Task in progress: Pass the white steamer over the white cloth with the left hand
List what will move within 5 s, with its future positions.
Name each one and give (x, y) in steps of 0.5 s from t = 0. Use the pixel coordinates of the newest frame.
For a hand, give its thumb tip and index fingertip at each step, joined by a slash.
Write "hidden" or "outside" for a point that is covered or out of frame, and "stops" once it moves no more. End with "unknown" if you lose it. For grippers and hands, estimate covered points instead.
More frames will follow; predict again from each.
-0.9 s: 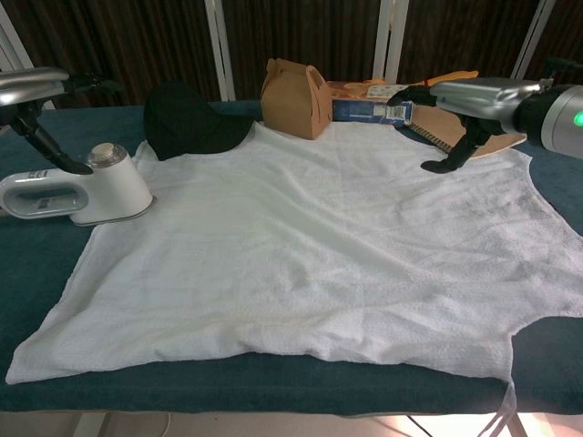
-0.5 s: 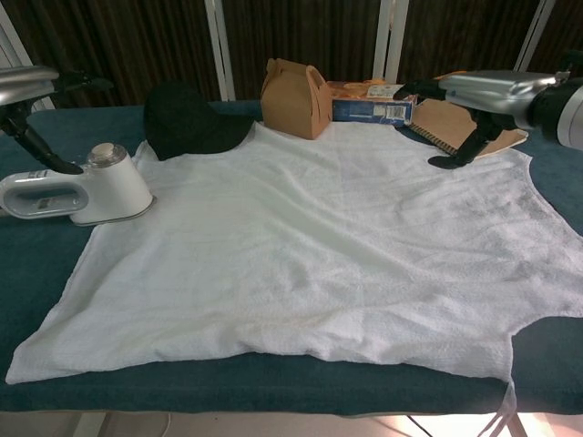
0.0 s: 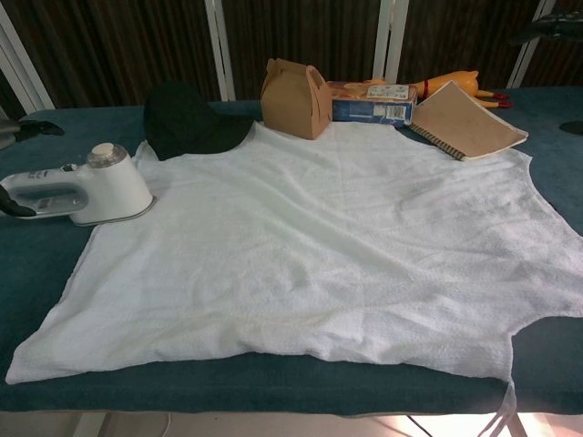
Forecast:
white handheld steamer: (87, 188) (87, 188) (87, 188) (92, 188) (97, 192) (100, 127) (186, 152) (194, 163) (189, 165) (181, 165) (218, 196)
left robot hand: (36, 214)/(64, 133) (47, 214)/(70, 158) (51, 197)/(66, 168) (64, 199)/(81, 166) (72, 204)/(92, 168) (77, 143)/(80, 99) (158, 164)/(171, 125) (171, 172)/(183, 138) (171, 172)/(180, 141) (162, 174)/(173, 141) (190, 208)/(206, 170)
right robot hand: (559, 127)/(509, 42) (581, 137)/(545, 52) (581, 139)/(555, 53) outside outside outside outside outside outside outside outside

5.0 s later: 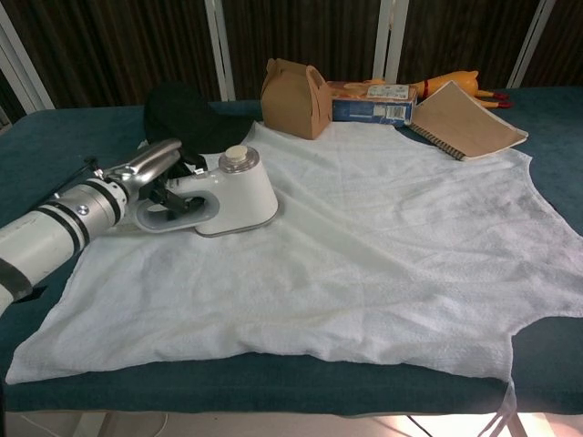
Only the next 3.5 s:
white handheld steamer: (218, 196) (210, 227) (164, 193) (140, 156) (93, 173) (96, 198) (102, 198) (104, 198)
left robot hand: (190, 208)/(206, 170) (184, 236)/(203, 198) (146, 199)/(157, 162) (121, 167)/(128, 128) (69, 183)/(84, 146) (73, 206)/(92, 170) (87, 217)/(106, 147) outside

